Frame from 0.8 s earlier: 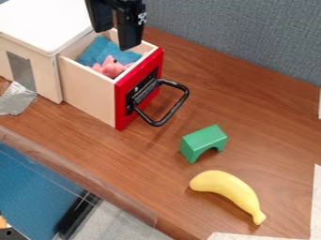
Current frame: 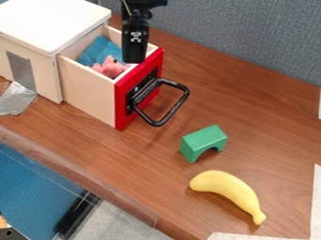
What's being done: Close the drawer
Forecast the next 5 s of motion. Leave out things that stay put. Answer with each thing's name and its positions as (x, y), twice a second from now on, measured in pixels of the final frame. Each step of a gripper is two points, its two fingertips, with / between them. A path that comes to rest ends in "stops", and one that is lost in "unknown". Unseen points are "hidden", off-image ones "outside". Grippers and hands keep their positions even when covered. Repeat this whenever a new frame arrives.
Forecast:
wooden drawer with red front: (111, 77) (111, 77) (111, 77) (111, 77) (111, 77) (101, 71) (84, 63) (67, 56) (59, 52) (57, 51) (57, 51)
green arch block: (203, 143) (203, 143) (203, 143) (203, 143) (203, 142) (201, 137) (196, 134) (191, 132) stops
black robot gripper: (133, 61)/(133, 42) (152, 79)/(159, 60) (172, 100)/(183, 78) (181, 119)/(193, 95) (179, 135)/(191, 110) (165, 138)/(178, 114) (145, 129)/(158, 106) (126, 120)/(138, 97) (113, 115)/(126, 93) (111, 112)/(122, 89) (106, 104)/(102, 83)

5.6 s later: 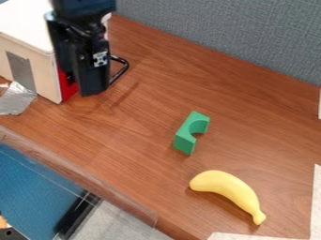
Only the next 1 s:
black robot gripper: (95, 93)/(73, 76) (76, 124)/(49, 95) (65, 141)/(37, 104)

